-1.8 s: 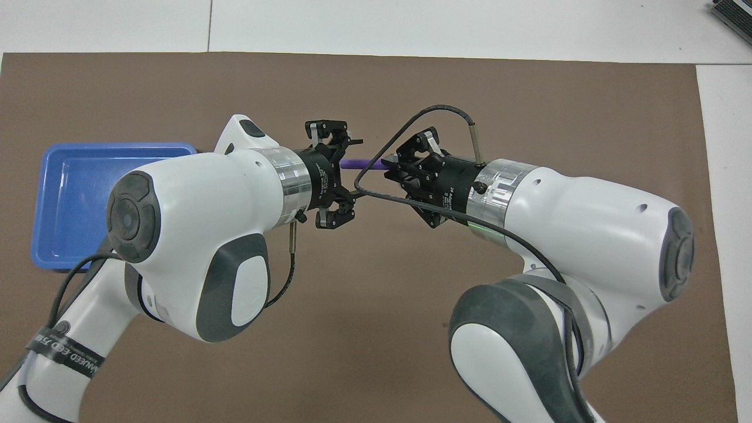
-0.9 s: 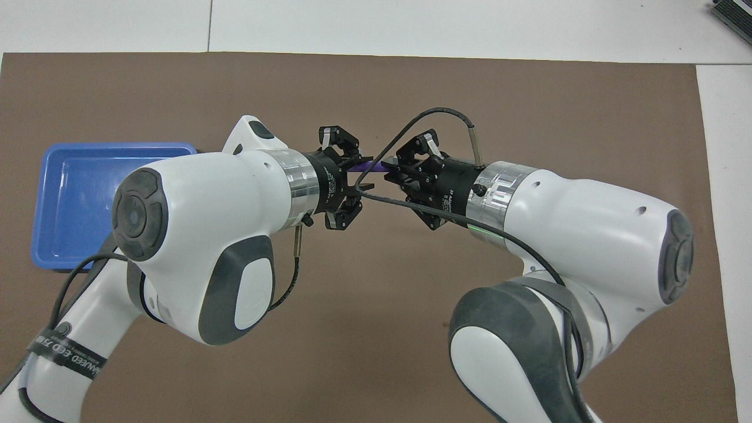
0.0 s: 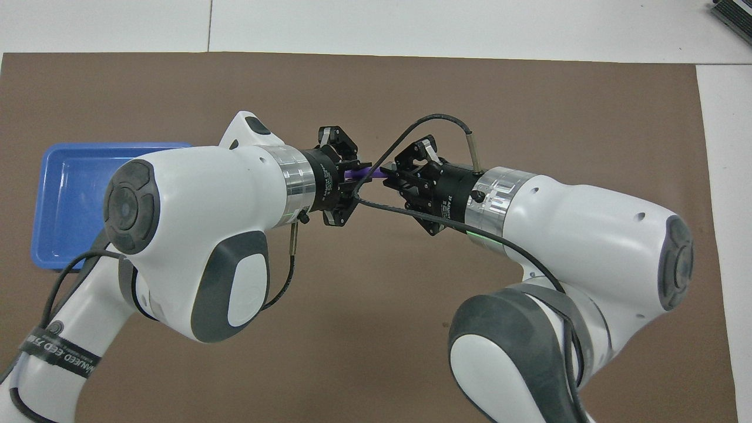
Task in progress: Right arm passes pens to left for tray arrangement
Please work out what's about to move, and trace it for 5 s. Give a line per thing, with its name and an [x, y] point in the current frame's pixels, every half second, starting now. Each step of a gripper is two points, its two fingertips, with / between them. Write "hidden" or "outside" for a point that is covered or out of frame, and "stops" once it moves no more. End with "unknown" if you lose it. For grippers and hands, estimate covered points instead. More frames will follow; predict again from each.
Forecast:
purple pen: [367, 174] [368, 179] [317, 210] [206, 219] [117, 216] [89, 212] stops
robot's left gripper: [366, 164]/[366, 175] [366, 168]/[366, 179] [319, 199]/[313, 208] [212, 215]/[203, 218] [116, 220]/[107, 220] [98, 215]/[90, 214] [95, 210]/[86, 210] [95, 209]/[87, 208] [102, 208]/[72, 205] [104, 203]/[61, 199] [83, 186]/[38, 183]
robot's right gripper: [389, 179]/[387, 169] [394, 183]/[389, 161] [443, 211]/[414, 168] [557, 231]/[510, 212] [597, 249]/[545, 236] [639, 214]/[585, 209] [634, 213]/[581, 212] [651, 214]/[596, 211] [656, 214]/[601, 210] [662, 212]/[607, 208] [698, 209]/[636, 204]

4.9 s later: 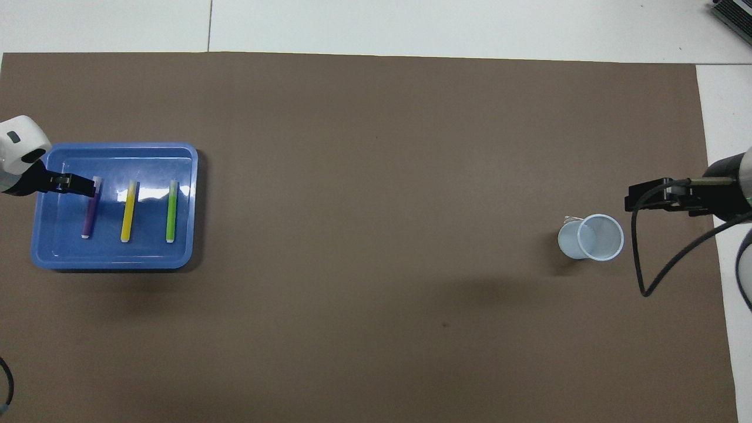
robot's left gripper: [88, 191]/[44, 187] [82, 169]/[30, 169] [79, 154]/[19, 157] [101, 178]/[35, 178] [88, 199]/[17, 202] [75, 209]/[2, 213] [87, 219]/[18, 223] [87, 221]/[19, 226] [85, 209]/[16, 213] stops
robot's right gripper: [689, 208]/[628, 204] [714, 209]/[649, 204] [713, 212]/[648, 207] [733, 214]/[665, 209] [718, 214]/[653, 208] [711, 215]/[647, 209] stops

